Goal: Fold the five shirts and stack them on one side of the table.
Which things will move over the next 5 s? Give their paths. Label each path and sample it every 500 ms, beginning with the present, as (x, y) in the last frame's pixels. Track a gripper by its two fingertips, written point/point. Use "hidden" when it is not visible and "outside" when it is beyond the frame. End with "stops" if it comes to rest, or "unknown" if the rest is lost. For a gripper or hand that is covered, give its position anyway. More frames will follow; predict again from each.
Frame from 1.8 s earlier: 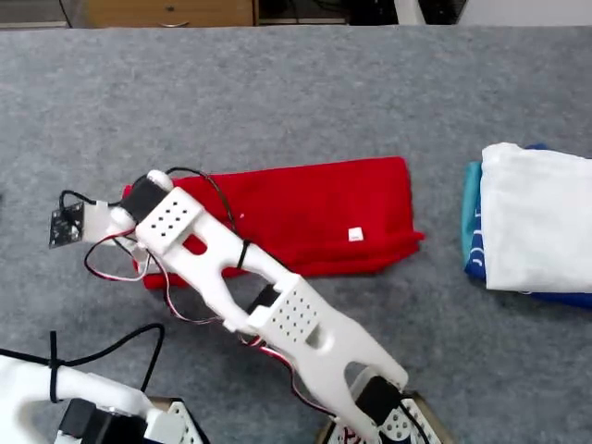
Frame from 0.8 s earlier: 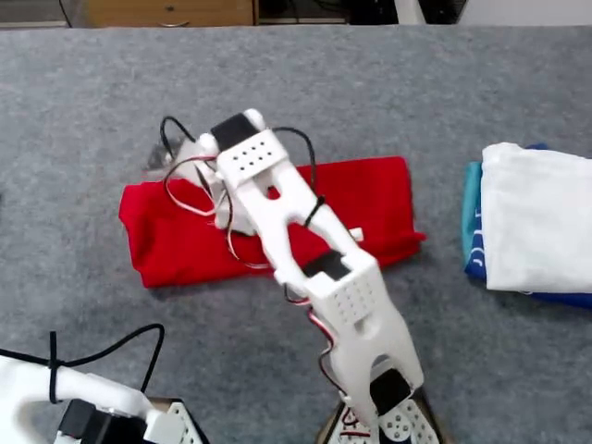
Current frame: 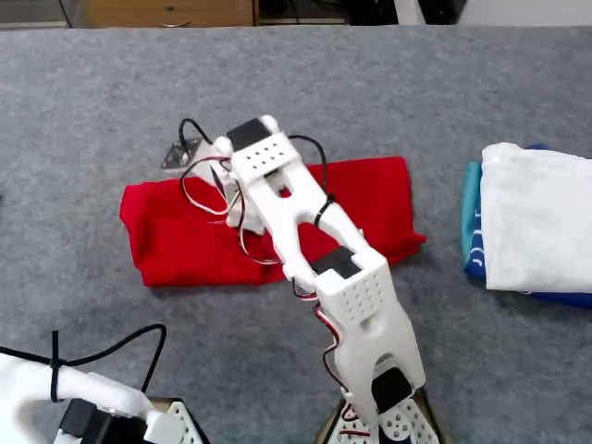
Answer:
right gripper: (262, 228)/(267, 223) (253, 228)/(258, 223) (231, 219)/(236, 213) (204, 226)/(209, 218) (191, 233)/(195, 225) (187, 233)/(192, 226) (184, 234)/(189, 226) (204, 246)/(209, 239) (229, 236)/(235, 229) (309, 214)/(315, 209) (357, 263)/(364, 259)

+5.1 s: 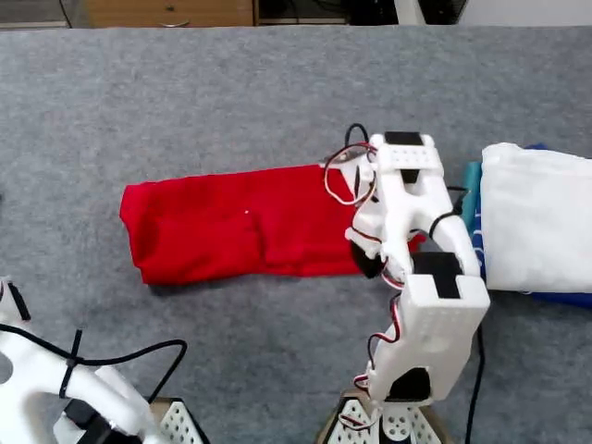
left gripper: outside outside outside outside outside outside outside outside (156, 235)/(145, 234) (270, 220)/(257, 216) (351, 219)/(336, 211)
right gripper: (370, 277)/(377, 272) (377, 252)/(384, 248) (356, 256)/(363, 252) (331, 263)/(338, 259) (316, 284)/(323, 280) (303, 236)/(311, 231) (296, 262)/(304, 258) (323, 244)/(331, 240) (417, 211)/(427, 207) (449, 202)/(459, 198) (439, 234)/(448, 229)

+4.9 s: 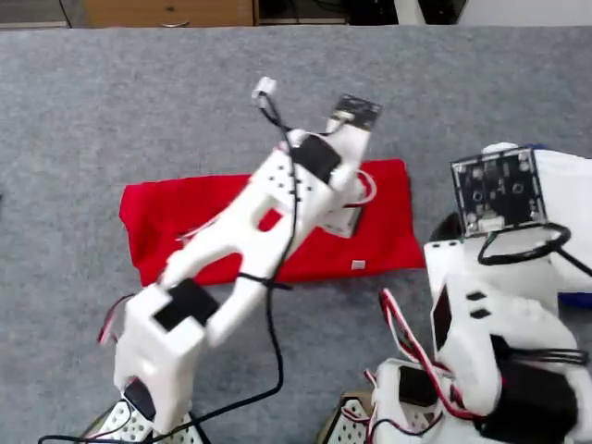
red shirt: (271, 225) (271, 225) (271, 225) (270, 224) (262, 220) (255, 215) (234, 213) (204, 212) (197, 222) stops
left gripper: (339, 218)/(324, 212) (386, 220)/(369, 207) (399, 223)/(382, 209) (382, 217)/(376, 211) (361, 196)/(354, 191) (340, 176)/(332, 172) (294, 162)/(286, 159) (231, 154)/(224, 152) (173, 179)/(162, 178) (163, 197)/(139, 196) (114, 188)/(83, 190)
right gripper: (441, 229)/(450, 225) (433, 246)/(442, 241) (433, 247)/(442, 243) (432, 248)/(441, 244) (431, 250)/(440, 245) (430, 251)/(439, 246) (428, 253)/(437, 248) (426, 255)/(435, 251) (425, 256)/(434, 252) (423, 256)/(432, 252) (398, 249)/(407, 243)

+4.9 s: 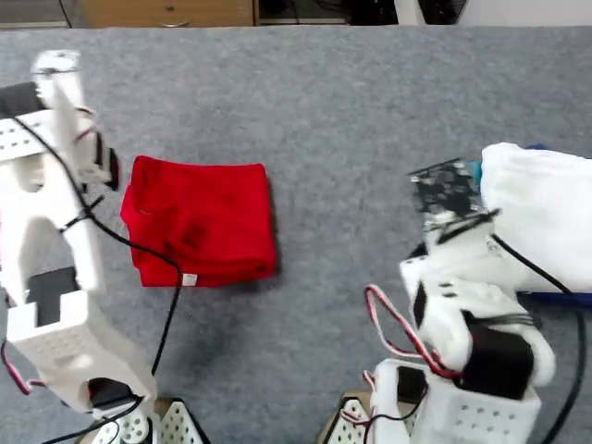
right gripper: (415, 253)/(425, 248) (330, 230)/(338, 224) (245, 207)/(250, 201) (184, 225)/(189, 219) (151, 228)/(155, 221) (150, 255)/(154, 248) (179, 253)/(184, 246) (213, 241)/(219, 235) (241, 254)/(248, 249) (221, 260)/(228, 254) (178, 203)/(184, 196)

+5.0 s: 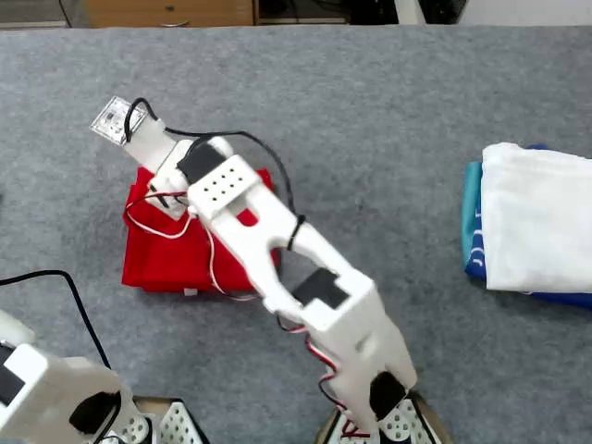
red shirt: (200, 229) (199, 231) (198, 232) (198, 232) (198, 232) (197, 231) (196, 230) (209, 229) (287, 224) (323, 215) (327, 211)
right gripper: (178, 203)/(184, 196) (186, 194)/(193, 187) (195, 185)/(202, 178) (225, 212)/(240, 204) (226, 239)/(264, 227) (212, 248)/(264, 231) (215, 251)/(246, 237) (238, 243)/(250, 236) (325, 219)/(333, 213) (367, 202)/(374, 195) (370, 194)/(378, 187)

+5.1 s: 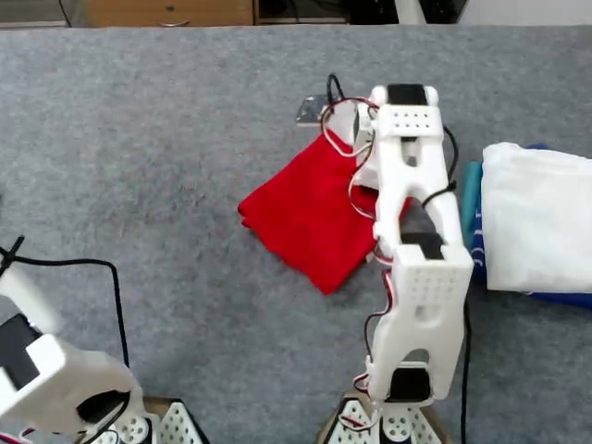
left gripper: outside (91, 214)/(70, 219) (176, 224)/(144, 219) (247, 213)/(211, 208) (266, 210)/(234, 206) (273, 222)/(251, 213) (279, 222)/(263, 216) (277, 222)/(268, 219) stops
right gripper: (370, 193)/(378, 186) (375, 185)/(408, 170) (395, 182)/(429, 169) (400, 186)/(433, 172) (401, 188)/(435, 175) (401, 188)/(435, 175) (401, 191)/(438, 181) (398, 205)/(448, 207) (388, 214)/(434, 216) (381, 216)/(413, 217) (381, 216)/(394, 216)

